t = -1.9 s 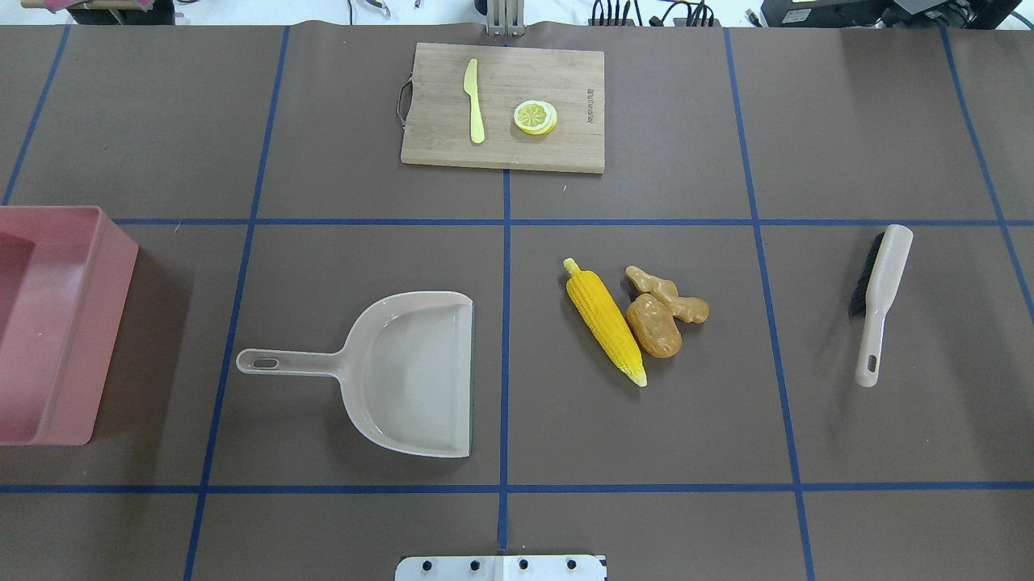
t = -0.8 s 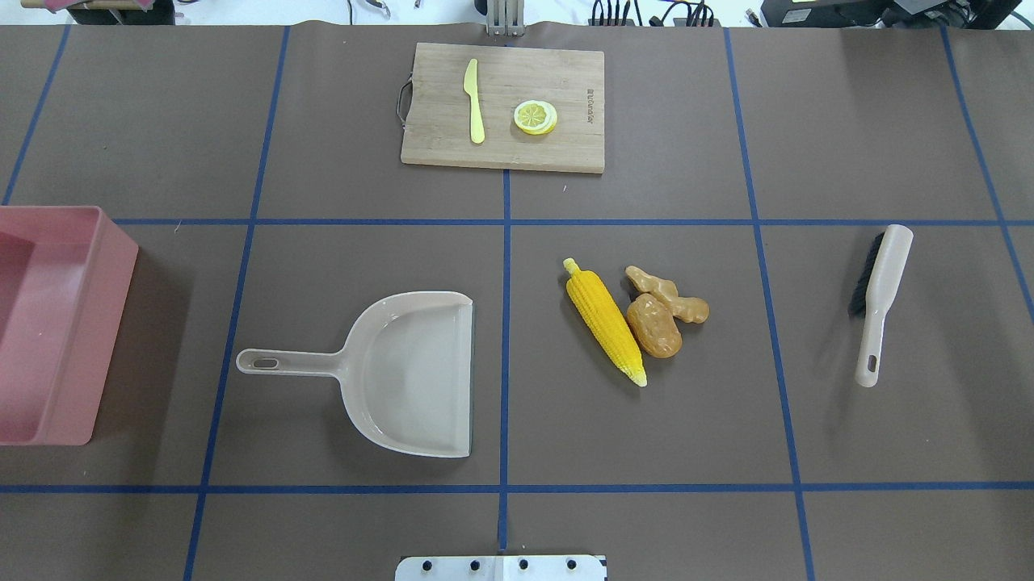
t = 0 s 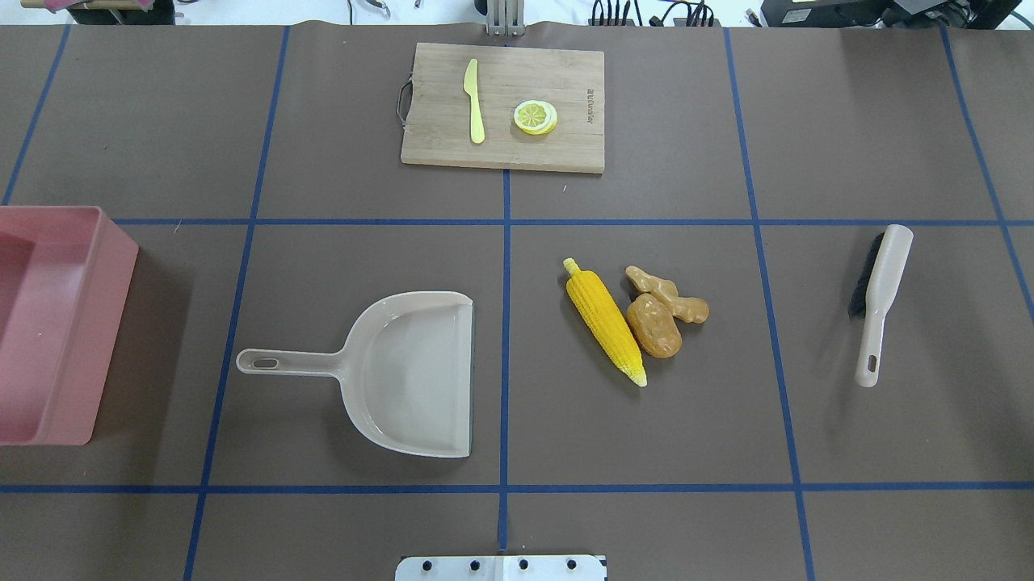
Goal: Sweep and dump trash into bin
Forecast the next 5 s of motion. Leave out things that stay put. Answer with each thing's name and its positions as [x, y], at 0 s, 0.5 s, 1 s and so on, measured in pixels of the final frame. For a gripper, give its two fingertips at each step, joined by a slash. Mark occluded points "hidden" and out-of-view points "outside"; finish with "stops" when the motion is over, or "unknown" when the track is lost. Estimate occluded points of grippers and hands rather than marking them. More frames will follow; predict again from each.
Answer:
beige hand brush with black bristles: [879, 299] [879, 299] [879, 299] [879, 299] [879, 299] [879, 299] [879, 299] [878, 299] [882, 288] [917, 273] [936, 259]
robot's left gripper: outside outside outside outside outside [113, 217]/[131, 292] [250, 259]/[255, 328] [286, 304]/[286, 370] [305, 341]/[303, 404] stops
robot's right gripper: outside [1032, 268]/outside [932, 287]/[1006, 318] [877, 308]/[948, 333] [857, 310]/[925, 333] [846, 315]/[906, 336] [851, 326]/[892, 342] [860, 333]/[878, 339] [873, 313]/[892, 319] [909, 313]/[929, 320] [920, 303]/[939, 309]

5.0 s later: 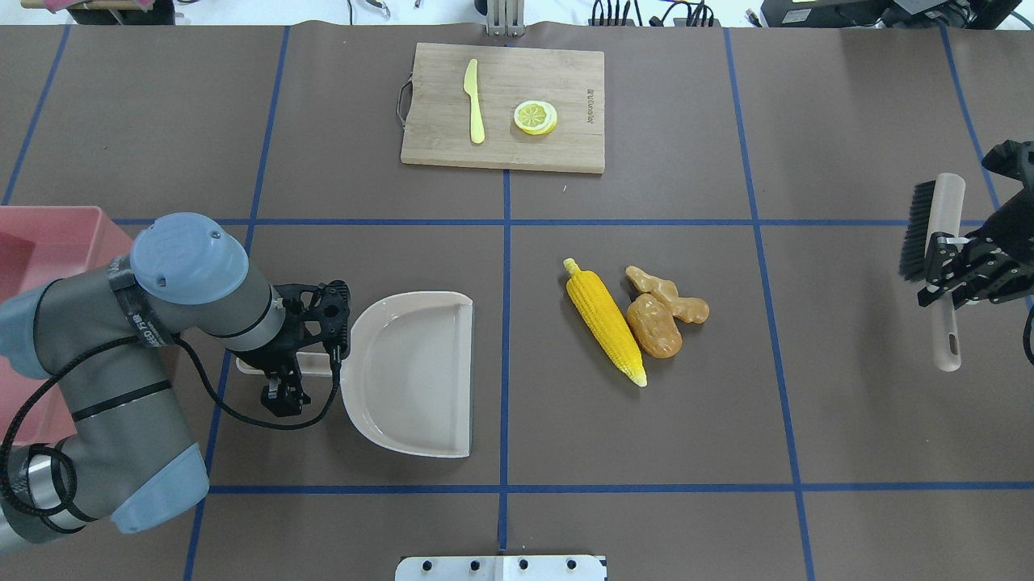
beige dustpan: [391, 373] [390, 369] [395, 354] [439, 331] [476, 312] [483, 317] [490, 321] stops
beige hand brush with black bristles: [937, 258] [931, 235] [879, 234] [827, 284] [783, 328] [771, 346] [759, 363] [707, 361] [656, 361] [615, 369] [574, 374]
yellow corn cob: [606, 321] [606, 321] [606, 321] [606, 321] [606, 321] [606, 321] [606, 321] [594, 325] [560, 333] [524, 342] [502, 348]
brown potato: [654, 326] [654, 326] [654, 326] [654, 326] [654, 326] [654, 326] [654, 326] [641, 330] [598, 334] [561, 330] [523, 306]
tan ginger root: [667, 297] [667, 297] [667, 297] [667, 297] [667, 297] [666, 297] [665, 296] [633, 268] [607, 261] stops
robot's left gripper: [308, 344]/[306, 402] [307, 377]/[307, 377] [309, 365]/[309, 366] [359, 335]/[359, 335] [396, 321]/[396, 322] [403, 324]/[403, 324] [407, 331]/[407, 332] stops
robot's right gripper: [921, 302]/[940, 309] [919, 275]/[937, 281] [868, 283]/[883, 288] [790, 354]/[803, 356] [791, 371]/[801, 371] [792, 386]/[801, 385] [771, 410]/[779, 408] [721, 406]/[730, 404] [667, 405]/[676, 403] [601, 415]/[612, 414] [553, 426]/[566, 425]

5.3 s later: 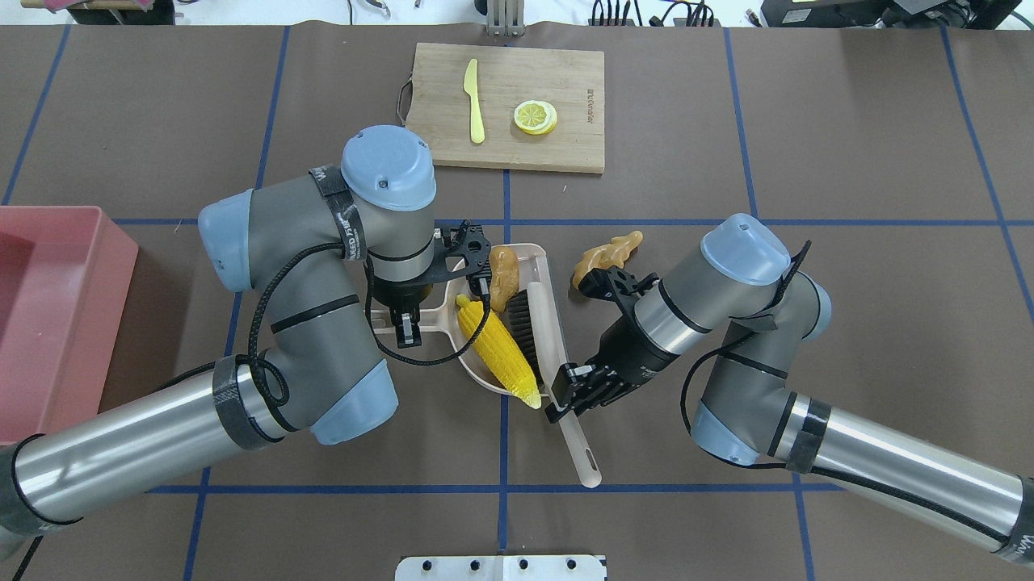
beige dustpan: [491, 321] [491, 319] [488, 314] [485, 311] [483, 309] stops
beige hand brush with black bristles: [549, 374] [580, 336] [606, 313] [655, 284] [704, 254] [697, 277] [642, 291] [602, 305] [563, 319] [547, 325] [550, 321]
yellow corn cob: [498, 350] [521, 336] [528, 331] [525, 328] [522, 325] [522, 324] [522, 323] [516, 324] [510, 324] stops
brown potato: [501, 279] [526, 277] [520, 269] [519, 267] [517, 265] [517, 265] [517, 263] [512, 262] [506, 261] [497, 260] [492, 258]
tan ginger root: [606, 260] [606, 260] [606, 260] [606, 260] [606, 260] [605, 260] [597, 260] [568, 263] [540, 266] [530, 268] [528, 267]
robot's right gripper: [549, 417]/[562, 417] [584, 376]/[596, 377] [602, 362]/[614, 363] [640, 324]/[652, 327] [696, 289]/[708, 294] [677, 325]/[689, 330] [635, 330]/[648, 334] [595, 339]/[608, 343] [552, 361]/[565, 364] [533, 374]/[547, 376] [538, 366]/[552, 369]

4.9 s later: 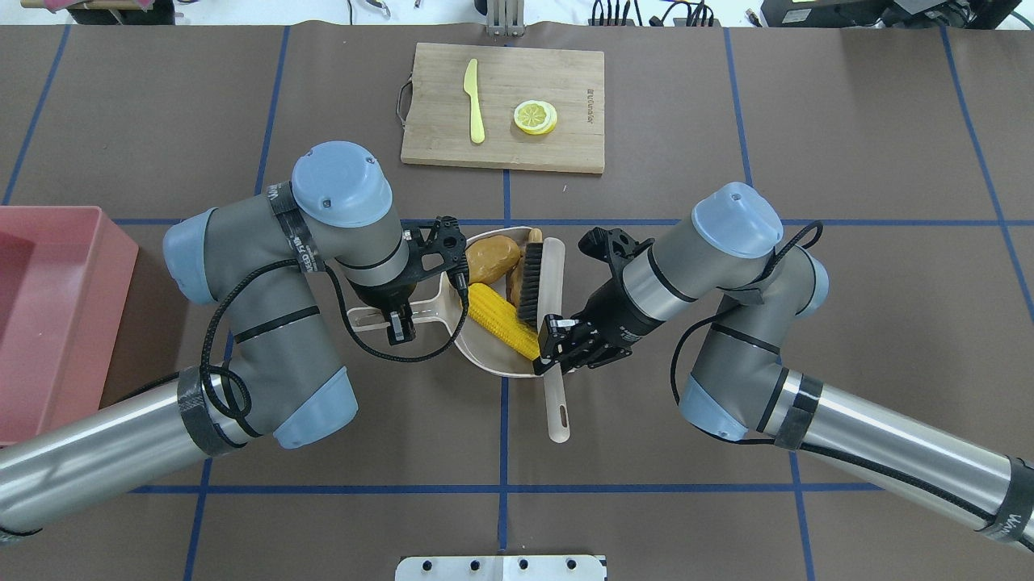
beige dustpan: [483, 303] [490, 293] [501, 273] [502, 247] [436, 204] [370, 161] [274, 132] [154, 127] [74, 131] [15, 140] hidden
beige hand brush with black bristles: [546, 328] [567, 295] [657, 210] [735, 184] [776, 179] [817, 175] [869, 158] [948, 218] [983, 281] [997, 337] [1001, 377]
yellow corn cob: [502, 321] [516, 311] [528, 292] [529, 263] [467, 221] [404, 178] [311, 148] [197, 143] [104, 144] [21, 148] hidden
brown potato: [491, 260] [496, 249] [497, 230] [492, 203] [420, 162] [348, 121] [245, 90] [122, 89] hidden hidden hidden
tan ginger root: [525, 270] [541, 259] [549, 237] [547, 201] [477, 152] [406, 102] [305, 61] [184, 54] hidden hidden hidden
robot's left gripper: [408, 324]/[408, 325] [417, 317]/[417, 317] [423, 308]/[423, 308] [425, 290]/[425, 290] [391, 254]/[392, 254] [313, 231]/[313, 231] [214, 219]/[214, 220] [99, 230]/[99, 230] outside outside outside
robot's right gripper: [535, 370]/[550, 373] [563, 326]/[578, 331] [640, 251]/[654, 258] [724, 227]/[737, 233] [781, 212]/[794, 215] [817, 223]/[831, 225] [873, 209]/[887, 207] [973, 257]/[990, 253] [1016, 335]/outside [1020, 388]/outside [1018, 434]/outside

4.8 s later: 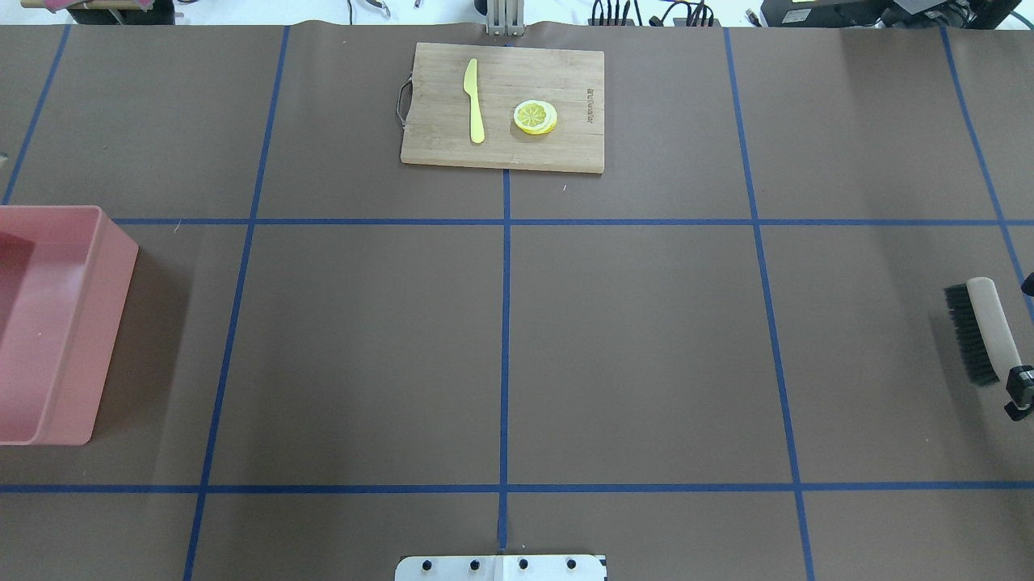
beige hand brush with black bristles: [998, 363] [1001, 391] [990, 407] [983, 408] [977, 409] stops
yellow corn cob: hidden hidden hidden hidden hidden hidden hidden [18, 360] [22, 351] [26, 341] [26, 341]
brown potato: hidden hidden hidden hidden hidden hidden [9, 343] [42, 334] [57, 328] stops
robot's right gripper: [1015, 415]/[1032, 414] [1022, 448]/outside [1011, 461]/[1028, 460] [997, 459]/[1015, 457] [979, 455]/outside [981, 431]/outside outside outside outside outside outside

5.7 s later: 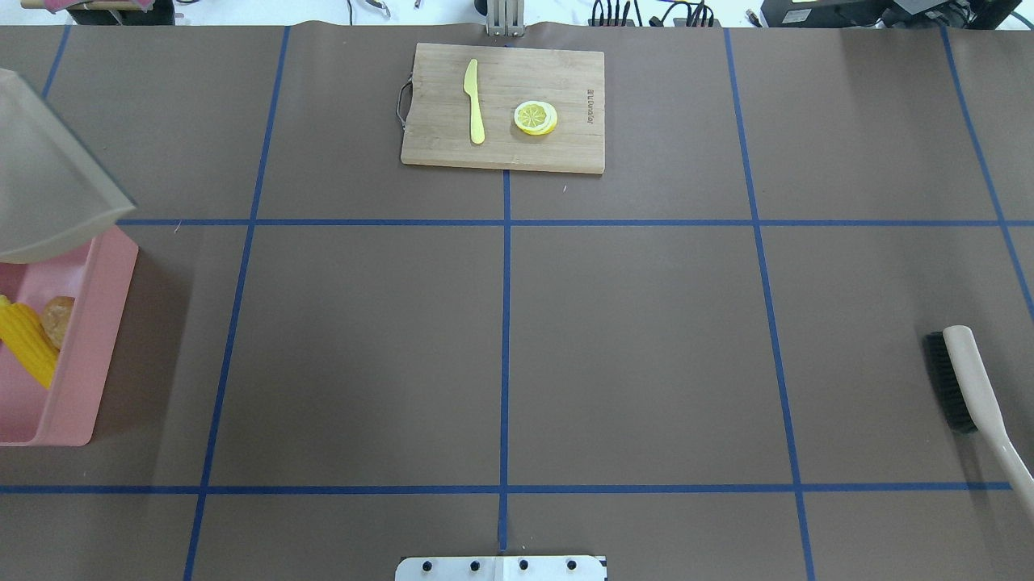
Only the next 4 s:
beige dustpan: [7, 168] [119, 191] [299, 257] [341, 291] [351, 299] stops
robot's left gripper: outside [70, 242]/[70, 242] [211, 272]/[211, 272] [260, 297]/[260, 298] [273, 299]/[273, 299] [274, 278]/[269, 302] [207, 186]/[206, 238] [82, 99]/[117, 140] outside

